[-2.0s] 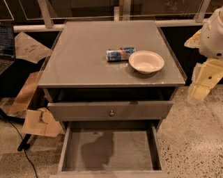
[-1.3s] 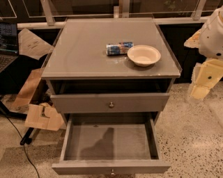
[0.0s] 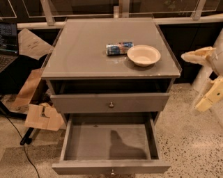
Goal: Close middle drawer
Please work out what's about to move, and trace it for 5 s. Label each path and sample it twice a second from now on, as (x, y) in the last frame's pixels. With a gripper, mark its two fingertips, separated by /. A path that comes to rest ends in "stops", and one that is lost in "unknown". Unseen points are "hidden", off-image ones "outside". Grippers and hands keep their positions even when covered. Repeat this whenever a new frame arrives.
robot gripper: (182, 56)/(195, 112) (178, 57)/(187, 116) (175, 59)/(178, 120) (170, 65)/(164, 130) (160, 80)/(139, 150) (148, 92)/(131, 152) (140, 100)/(126, 154) (134, 105)/(122, 151) (128, 115)/(122, 137) (124, 123)/(123, 126) (124, 123)/(123, 126)

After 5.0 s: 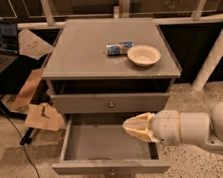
robot gripper: (124, 123)/(123, 126) (126, 129)/(125, 132) (128, 136)/(127, 138) (126, 142)/(125, 144) (124, 148)/(123, 151) (123, 150)/(122, 152) (122, 152)/(122, 154) (121, 154)/(120, 156) (118, 156)/(118, 159) (118, 157)/(117, 159) (118, 160)/(118, 162)

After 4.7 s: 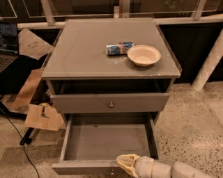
gray wooden drawer with metal knob: (111, 140) (111, 140) (111, 140) (111, 140) (111, 139) (111, 137) (111, 134) (111, 128) (111, 124) (111, 122) (111, 116)
robot gripper: (117, 158)/(117, 160) (119, 161)/(119, 164) (120, 165)/(120, 167) (122, 169)/(121, 171) (122, 169)/(121, 172) (121, 166)/(121, 169) (122, 162)/(121, 164) (122, 154)/(122, 156) (122, 149)/(122, 151) (124, 145)/(123, 147) (128, 138)/(127, 140)

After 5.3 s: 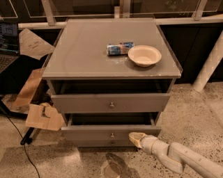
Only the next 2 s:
gray wooden drawer with metal knob: (111, 111) (111, 110) (111, 108) (111, 106) (111, 105)
robot gripper: (130, 134)/(129, 136) (130, 131)/(129, 133) (130, 128)/(130, 130) (130, 125)/(130, 127) (131, 123)/(130, 125)

